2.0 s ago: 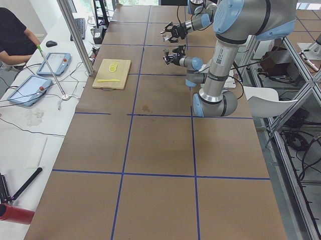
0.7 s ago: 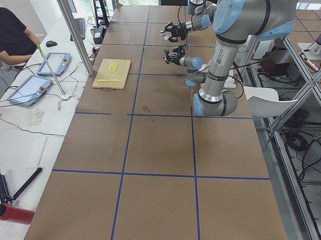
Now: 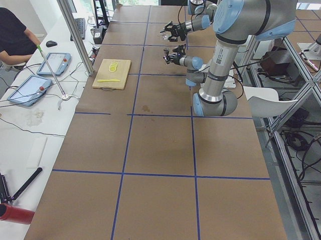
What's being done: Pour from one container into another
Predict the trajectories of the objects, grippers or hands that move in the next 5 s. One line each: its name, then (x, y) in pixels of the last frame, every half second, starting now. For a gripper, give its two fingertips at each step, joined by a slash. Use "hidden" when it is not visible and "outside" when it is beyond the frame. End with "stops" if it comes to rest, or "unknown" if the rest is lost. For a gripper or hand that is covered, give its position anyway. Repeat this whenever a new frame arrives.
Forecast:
steel jigger: (167, 56) (167, 56) (167, 56) (167, 56) (167, 56) (166, 59) (166, 65) (165, 73) (164, 90) (164, 108) (164, 124)
robot's left gripper: (164, 58)/(166, 57) (164, 58)/(166, 57) (164, 58)/(166, 57) (164, 58)/(165, 57) (164, 58)/(166, 57) (164, 59)/(165, 58) (162, 62)/(164, 60) (162, 77)/(164, 76) (161, 104)/(163, 102) (159, 117)/(160, 116) (159, 126)/(160, 124)

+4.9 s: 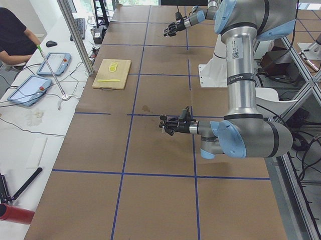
steel jigger: (164, 124) (167, 126) (170, 128) (171, 126) (171, 124) (172, 124) stops
robot's left gripper: (159, 125)/(160, 123) (163, 130)/(164, 127) (166, 129)/(166, 127) (167, 128)/(168, 125) (168, 126)/(169, 124) (168, 125)/(169, 123) (169, 125)/(170, 123) (169, 125)/(170, 123) (170, 125)/(171, 123) (170, 128)/(173, 120) (170, 129)/(174, 119)

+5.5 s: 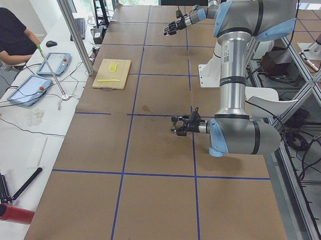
small clear glass beaker: (167, 32) (167, 32) (167, 32) (167, 32) (167, 32) (167, 32) (167, 34) (166, 36) (166, 38) stops
robot's left gripper: (171, 129)/(176, 120) (173, 131)/(178, 122) (176, 133)/(182, 123) (178, 140)/(185, 131) (177, 148)/(184, 139) (171, 158)/(180, 147) (151, 162)/(160, 151) (140, 160)/(148, 147) (146, 151)/(152, 136) (147, 147)/(153, 133) (148, 147)/(155, 133)
robot's right gripper: (163, 34)/(163, 31) (163, 34)/(163, 30) (163, 34)/(163, 30) (163, 34)/(163, 31) (163, 34)/(163, 31) (163, 35)/(163, 31) (163, 37)/(163, 34) (163, 40)/(163, 36) (162, 43)/(162, 39) stops

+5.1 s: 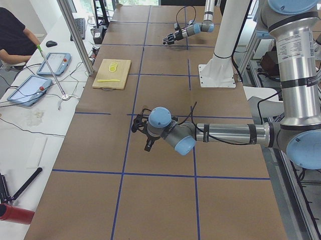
robot's left gripper: (148, 147)/(155, 133) (148, 147)/(155, 133) (148, 147)/(154, 133) (148, 147)/(154, 133) (148, 148)/(154, 133) (148, 148)/(154, 133) (148, 148)/(154, 133) (149, 148)/(155, 133) (150, 150)/(156, 135) (151, 160)/(157, 145) (154, 164)/(160, 149)
robot's right gripper: (162, 44)/(162, 41) (163, 44)/(163, 41) (162, 44)/(163, 41) (163, 44)/(163, 41) (163, 44)/(163, 41) (163, 44)/(163, 40) (165, 42)/(165, 37) (171, 38)/(170, 34) (175, 34)/(173, 30) (172, 28)/(171, 24) (171, 18)/(169, 14)

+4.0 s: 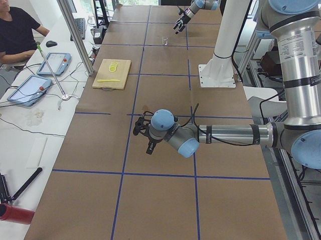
robot's left gripper: (150, 150)/(156, 135) (151, 159)/(157, 144) (153, 164)/(160, 149) (155, 164)/(161, 148) (152, 170)/(158, 153) (149, 173)/(154, 154) (146, 180)/(152, 161) (142, 187)/(149, 168) (144, 186)/(151, 167) (149, 177)/(154, 159) (148, 173)/(152, 154)
robot's right gripper: (175, 34)/(173, 30) (173, 29)/(171, 24) (171, 19)/(169, 15) (169, 12)/(167, 8) (168, 9)/(166, 6) (167, 8)/(166, 5) (168, 9)/(167, 5) stops

